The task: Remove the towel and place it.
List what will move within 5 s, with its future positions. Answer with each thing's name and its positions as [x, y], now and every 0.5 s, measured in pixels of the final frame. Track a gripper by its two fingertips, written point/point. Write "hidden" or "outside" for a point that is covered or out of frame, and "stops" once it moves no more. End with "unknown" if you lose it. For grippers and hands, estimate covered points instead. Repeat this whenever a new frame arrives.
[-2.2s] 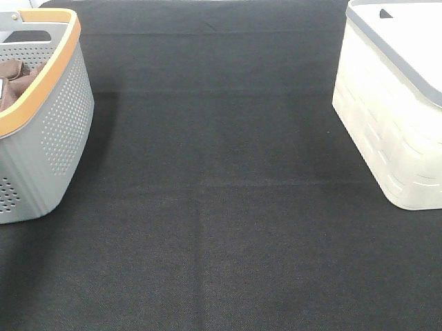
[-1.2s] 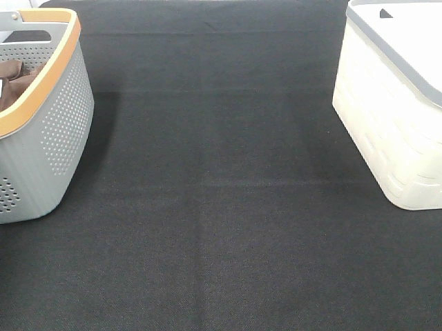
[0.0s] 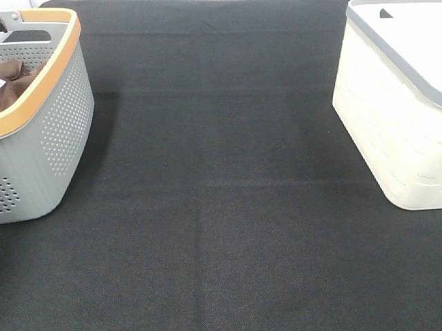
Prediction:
brown towel: [8, 94] [10, 94] [10, 94] [8, 91] [9, 77] [26, 42] [128, 39] [231, 50] [245, 62] [229, 63] [235, 62]
right gripper: outside outside outside outside outside outside outside outside [231, 55]/[252, 34] [180, 15]/[207, 5] [174, 17]/[210, 13]

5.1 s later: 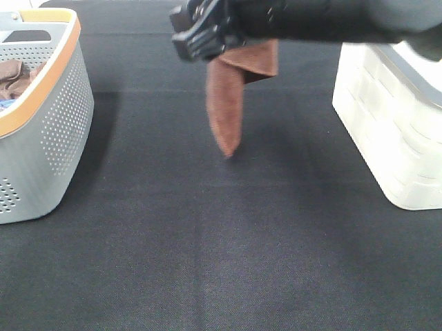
brown towel: [235, 62] [224, 63] [242, 59] [241, 61] [235, 64] [230, 67] [219, 61] [211, 55] [208, 55] [230, 63] [221, 63]
right gripper: [174, 17]/[211, 14] [187, 25]/[222, 19] [201, 14]/[229, 13] [213, 15]/[238, 14] [214, 15]/[238, 14] [215, 15]/[238, 15] [216, 16]/[237, 16] [213, 22]/[232, 21] [207, 31]/[225, 28] [199, 16]/[223, 14] [195, 20]/[222, 18]

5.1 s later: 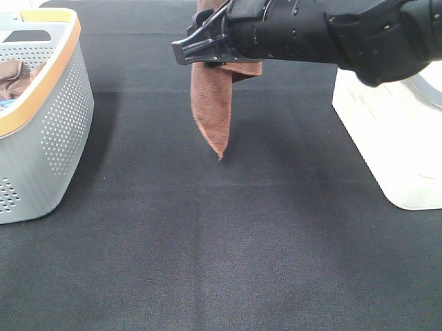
brown towel: [220, 63] [231, 64] [235, 65] [231, 66] [222, 66] [224, 66] [225, 66] [223, 66] [222, 66] [228, 68] [234, 68]
right gripper: [195, 21]/[222, 19] [202, 20]/[228, 19] [211, 18]/[233, 19] [221, 17]/[235, 18] [225, 18]/[233, 19] [225, 18]/[233, 19] [224, 18]/[233, 19] [218, 19]/[233, 19] [224, 18]/[233, 19] [227, 16]/[237, 16] [230, 8]/[242, 8]

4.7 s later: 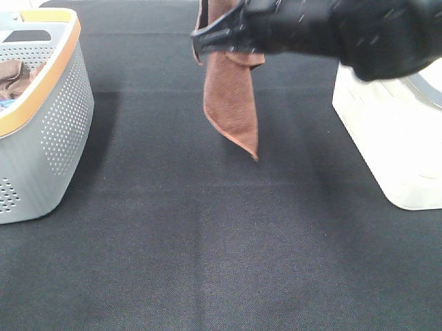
brown towel: [229, 69] [235, 67] [224, 63] [226, 62] [221, 62] [228, 63] [245, 59] [224, 56] [232, 52] [241, 50] [227, 54]
right gripper: [228, 15]/[238, 15] [232, 7]/[243, 7] [236, 22]/[249, 22] [215, 23]/[240, 21] [202, 29]/[231, 25] [175, 17]/[209, 16] [209, 41]/[242, 29] [234, 31]/[256, 26] [251, 22]/[264, 21] [261, 13]/[268, 13] [264, 4]/[269, 4]

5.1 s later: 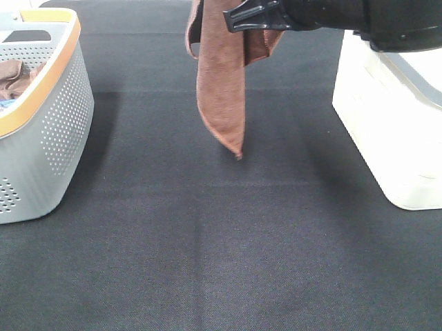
brown towel: [227, 57] [232, 61] [220, 61] [227, 50] [229, 64] [232, 98] [234, 123] [233, 143] [235, 154] [236, 159] [236, 159]
left gripper: outside outside outside outside [151, 65]/[156, 63] [152, 110]/[158, 109] [152, 158]/[158, 157] [143, 185]/[150, 184] [123, 157]/[162, 170] [108, 107]/[158, 122] [91, 64]/[141, 77]
right gripper: [264, 4]/[269, 4] [269, 6]/[275, 6] outside outside [289, 36]/[293, 34] [294, 80]/[299, 79] [302, 129]/[306, 127] [308, 165]/[313, 162] [305, 179]/[325, 174] [263, 148]/[300, 143] [128, 157]/[176, 141]

